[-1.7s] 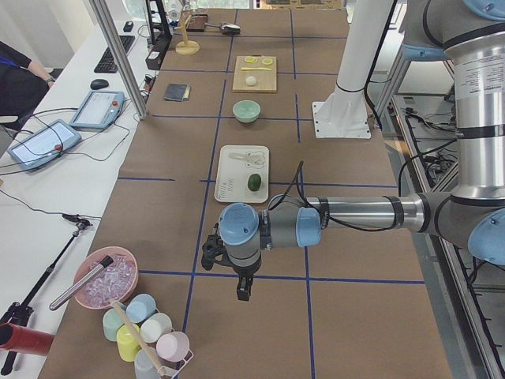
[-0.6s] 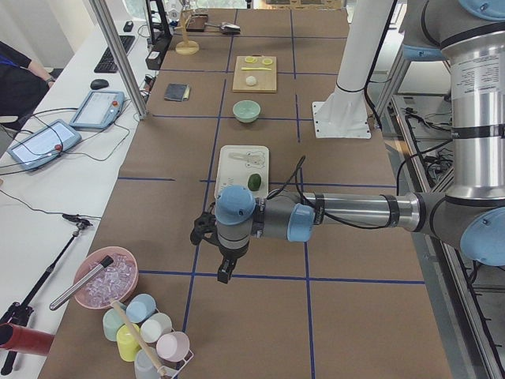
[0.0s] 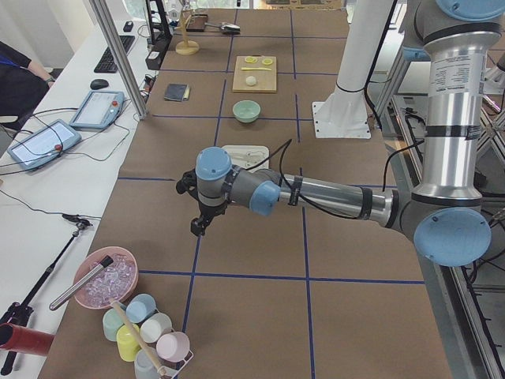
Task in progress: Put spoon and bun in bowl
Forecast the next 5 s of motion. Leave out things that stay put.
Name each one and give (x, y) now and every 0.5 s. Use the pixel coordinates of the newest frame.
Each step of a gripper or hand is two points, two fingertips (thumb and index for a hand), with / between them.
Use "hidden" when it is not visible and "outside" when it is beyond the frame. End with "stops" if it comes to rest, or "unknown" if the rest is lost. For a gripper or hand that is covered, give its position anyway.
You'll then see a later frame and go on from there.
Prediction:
white spoon: (245, 157) hidden hidden hidden (245, 157) (245, 157) (245, 157) (245, 157) (245, 155) (245, 152) (244, 138)
robot's left gripper: (194, 217)/(215, 200) (180, 162)/(203, 154) (193, 149)/(211, 135) (212, 155)/(225, 142) (235, 156)/(241, 142) (243, 156)/(247, 143) (238, 159)/(243, 147) (237, 161)/(241, 151) (238, 159)/(240, 154) (237, 151)/(238, 149) (234, 129)/(234, 127)

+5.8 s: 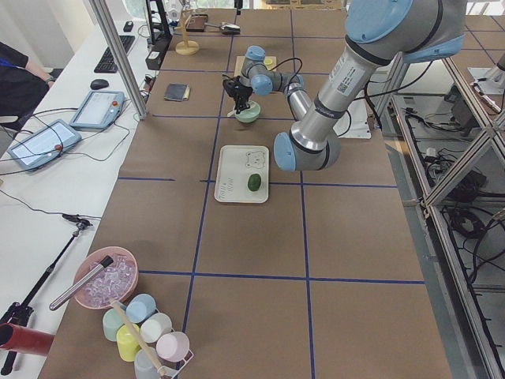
robot's left gripper: (237, 114)/(236, 112) (243, 114)/(242, 112) (245, 115)/(243, 110) (246, 116)/(245, 102) (223, 122)/(231, 111) (185, 167)/(201, 154) (176, 254)/(195, 232) (216, 304)/(229, 274) (223, 290)/(234, 260) (221, 285)/(232, 256) (221, 284)/(232, 254)
robot's right gripper: (239, 15)/(236, 9) (239, 15)/(236, 9) (239, 15)/(236, 9) (239, 15)/(236, 8) (238, 20)/(233, 14) (237, 28)/(232, 23) (236, 41)/(232, 35) (244, 55)/(240, 47) (248, 65)/(244, 56) (249, 77)/(246, 68) (250, 81)/(247, 73)

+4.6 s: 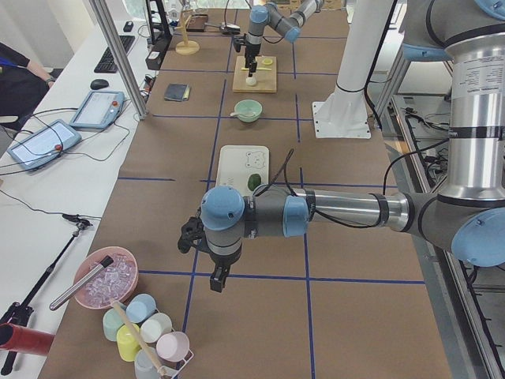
white bun: (251, 81) (251, 81) (251, 81) (249, 81) (248, 81) (244, 89) (245, 104) (248, 110) stops
hand on the left: outside outside (4, 67)/(8, 72) (11, 72)/(17, 79) (18, 77)/(26, 85) (23, 81)/(31, 88) stops
robot's right gripper: (249, 78)/(246, 69) (251, 81)/(248, 74) (252, 83)/(249, 77) (252, 83)/(250, 79) (249, 81)/(249, 80) (244, 90)/(244, 89) (245, 107)/(245, 106) (247, 111)/(247, 106) (241, 105)/(241, 93) (228, 68)/(224, 58) (227, 31)/(220, 23)

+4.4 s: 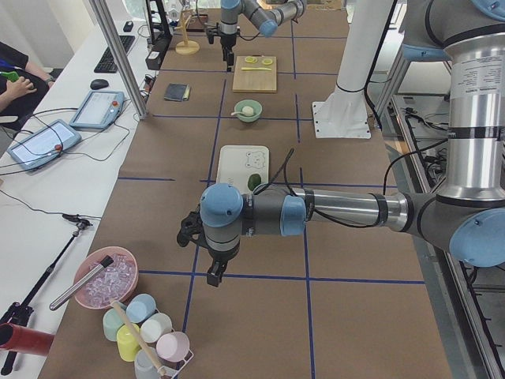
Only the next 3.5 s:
hand on the left: (22, 77)/(32, 84) (23, 80)/(32, 87) (23, 82)/(33, 89) (24, 85)/(34, 92) (25, 88)/(36, 94) (27, 90)/(37, 96) (27, 92)/(38, 97) (24, 90)/(35, 94)
robot's left gripper: (218, 279)/(231, 251) (221, 285)/(233, 256) (222, 285)/(232, 256) stops
robot's right gripper: (228, 73)/(225, 63) (226, 34)/(220, 27) (243, 10)/(239, 2) (257, 6)/outside stops

